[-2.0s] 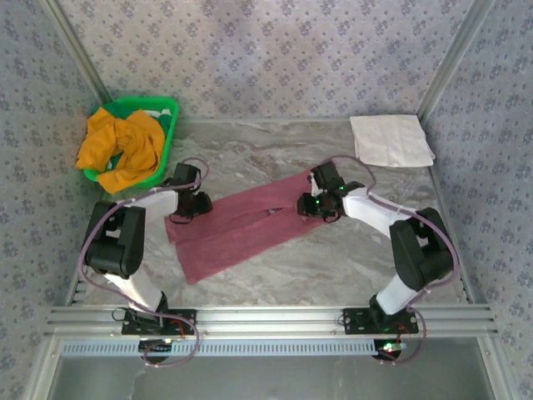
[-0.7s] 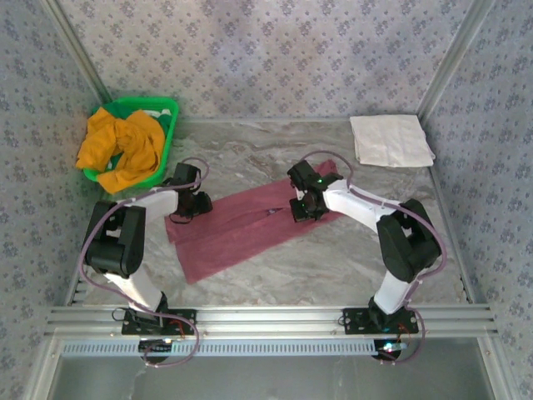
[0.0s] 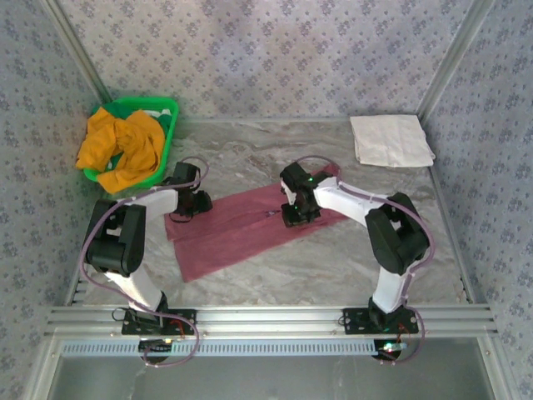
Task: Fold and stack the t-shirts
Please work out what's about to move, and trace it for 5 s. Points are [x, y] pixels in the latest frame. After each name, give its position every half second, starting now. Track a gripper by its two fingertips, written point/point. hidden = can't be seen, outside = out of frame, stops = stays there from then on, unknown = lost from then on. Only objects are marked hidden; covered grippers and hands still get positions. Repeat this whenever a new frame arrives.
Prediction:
dusty red t-shirt: [252, 222] [254, 222] [253, 222] [257, 212] [256, 212] [254, 211] [260, 203] [260, 203] [263, 196] [270, 183] [270, 183]
robot's left gripper: [198, 209]/[207, 206] [198, 209]/[206, 206] [196, 216]/[204, 213] [203, 225]/[212, 221] [210, 211]/[218, 209] [210, 217]/[218, 215] [216, 226]/[224, 223] [228, 213]/[234, 211] [239, 204]/[245, 202] [241, 192]/[248, 188] [214, 197]/[227, 190]
robot's right gripper: [290, 223]/[298, 221] [316, 187]/[325, 188] [309, 183]/[318, 185] [301, 146]/[309, 150] [312, 171]/[320, 174] [297, 167]/[302, 169] [287, 151]/[294, 154] [283, 172]/[289, 173] [285, 167]/[291, 168] [288, 154]/[296, 156] [299, 175]/[311, 177]

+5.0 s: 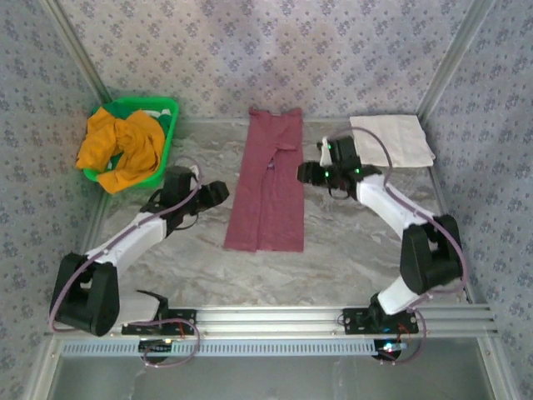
dusty red t-shirt: [270, 183] [270, 183] [270, 183] [270, 183] [270, 183] [270, 183] [270, 183] [269, 185] [268, 203] [268, 185] [268, 175]
robot's left gripper: [215, 196]/[227, 190] [220, 228]/[231, 224] [222, 239]/[234, 236] [226, 242]/[235, 239] [236, 242]/[238, 241] [236, 242]/[236, 242] [235, 243]/[235, 243] [234, 242]/[234, 242] [234, 268]/[234, 268] [233, 208]/[233, 208] [237, 185]/[237, 185]
robot's right gripper: [299, 174]/[311, 176] [299, 216]/[312, 217] [300, 216]/[312, 217] [300, 217]/[312, 219] [301, 226]/[313, 229] [297, 245]/[308, 249] [291, 246]/[301, 249] [294, 246]/[295, 246] [299, 264]/[299, 265] [302, 214]/[302, 214] [298, 186]/[299, 186]

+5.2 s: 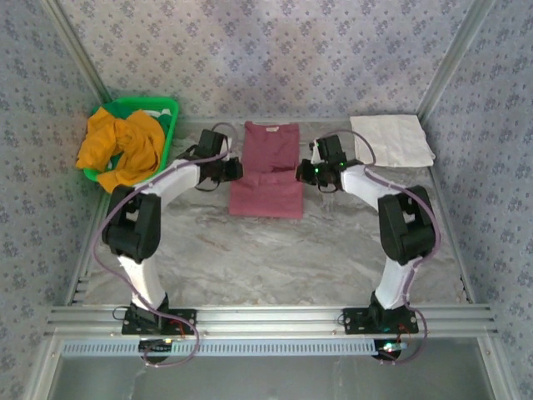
dusty red t-shirt: [268, 173] [268, 172] [269, 171] [268, 176] [266, 188] [266, 188] [266, 188] [265, 189] [261, 193] [262, 215] [261, 194]
robot's left gripper: [238, 173]/[240, 173] [226, 170]/[235, 169] [247, 200]/[251, 199] [247, 206]/[251, 205] [237, 213]/[243, 211] [224, 221]/[232, 218] [229, 229]/[234, 227] [233, 227]/[233, 227] [228, 233]/[228, 233] [225, 255]/[225, 255] [221, 201]/[221, 201]
robot's right gripper: [298, 175]/[299, 175] [300, 161]/[306, 163] [281, 197]/[282, 197] [284, 208]/[284, 208] [289, 212]/[295, 214] [296, 213]/[306, 217] [296, 218]/[306, 222] [293, 225]/[301, 227] [298, 227]/[298, 227] [300, 251]/[300, 251] [298, 196]/[299, 196]

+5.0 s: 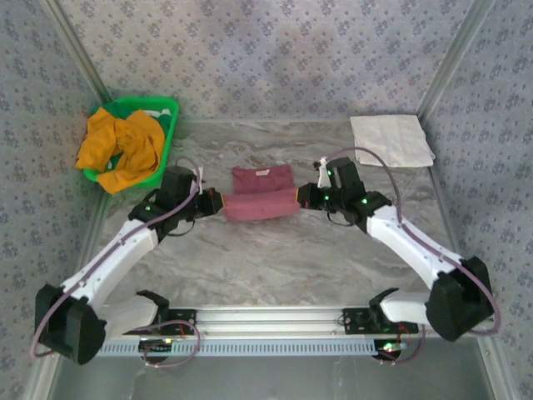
robot's left gripper: [221, 200]/[221, 200] [223, 180]/[223, 180] [209, 147]/[217, 145] [242, 187]/[248, 187] [239, 188]/[246, 187] [237, 168]/[244, 166] [230, 161]/[240, 159] [240, 200]/[249, 198] [237, 185]/[247, 184] stops
robot's right gripper: [298, 195]/[299, 195] [298, 176]/[299, 176] [299, 144]/[308, 148] [281, 184]/[282, 184] [281, 188]/[283, 189] [279, 166]/[282, 167] [281, 164]/[287, 167] [278, 197]/[283, 199] [282, 178]/[296, 182] [286, 175]/[302, 179] [276, 179]/[288, 182]

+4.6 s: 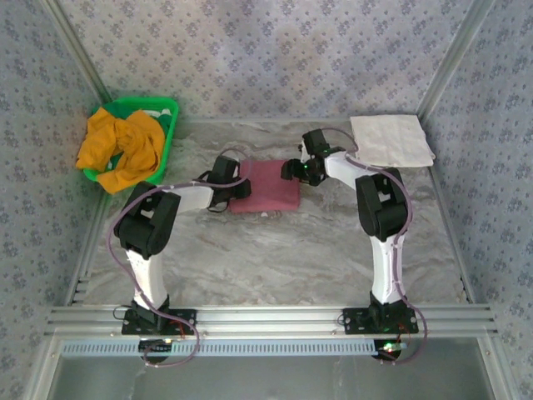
dusty red t-shirt: [264, 187] [262, 185] [259, 183] [288, 164] [317, 145] [346, 136] [367, 130] [376, 130] [382, 124] [393, 130] [396, 132]
robot's left gripper: [237, 189]/[246, 188] [237, 188]/[245, 186] [235, 187]/[244, 186] [216, 188]/[231, 184] [207, 185]/[223, 182] [206, 188]/[222, 185] [206, 190]/[222, 187] [206, 193]/[222, 190] [204, 186]/[221, 184] [204, 185]/[221, 183] [181, 182]/[209, 176]
robot's right gripper: [284, 176]/[301, 180] [275, 179]/[286, 182] [270, 180]/[271, 181] [288, 172]/[289, 172] [323, 137]/[323, 138] [358, 127]/[359, 127] [379, 117]/[380, 116] [389, 118]/[390, 117] [401, 110]/[402, 110] [405, 107]/[433, 97] [361, 126]/[390, 123]

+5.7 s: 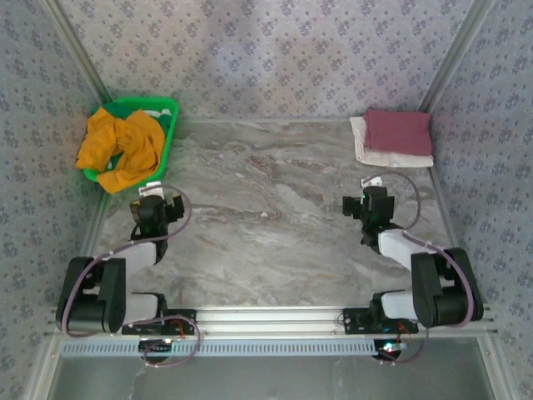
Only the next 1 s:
robot's left gripper: [143, 202]/[173, 196] [151, 197]/[179, 194] [149, 190]/[178, 187]

